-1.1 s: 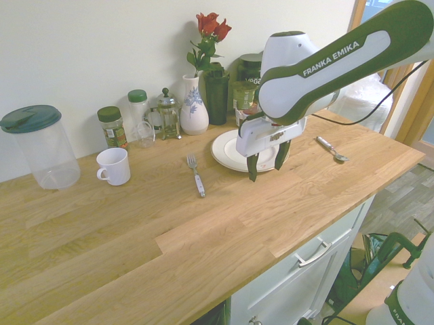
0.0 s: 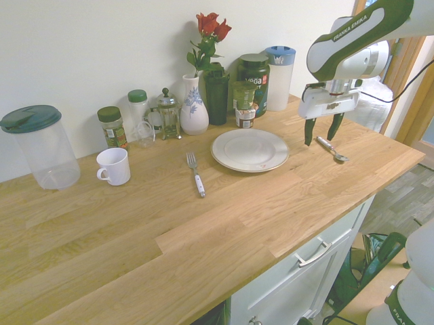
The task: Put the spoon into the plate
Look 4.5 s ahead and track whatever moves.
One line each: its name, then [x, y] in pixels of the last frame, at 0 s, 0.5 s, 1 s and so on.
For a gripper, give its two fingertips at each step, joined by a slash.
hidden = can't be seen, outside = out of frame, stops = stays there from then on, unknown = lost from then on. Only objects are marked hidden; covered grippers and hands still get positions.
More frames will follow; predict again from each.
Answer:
white-handled metal spoon: [332, 150] [332, 150] [332, 150] [332, 150] [332, 150] [331, 144] [305, 144] [272, 146] [255, 149] [252, 151]
robot gripper: [308, 145]/[329, 140] [311, 146]/[329, 141] [313, 147]/[329, 143] [316, 147]/[329, 144] [321, 146]/[328, 144] [320, 141]/[326, 139] [294, 141]/[300, 139] [262, 143]/[267, 140] [245, 146]/[250, 143] [241, 145]/[248, 143]

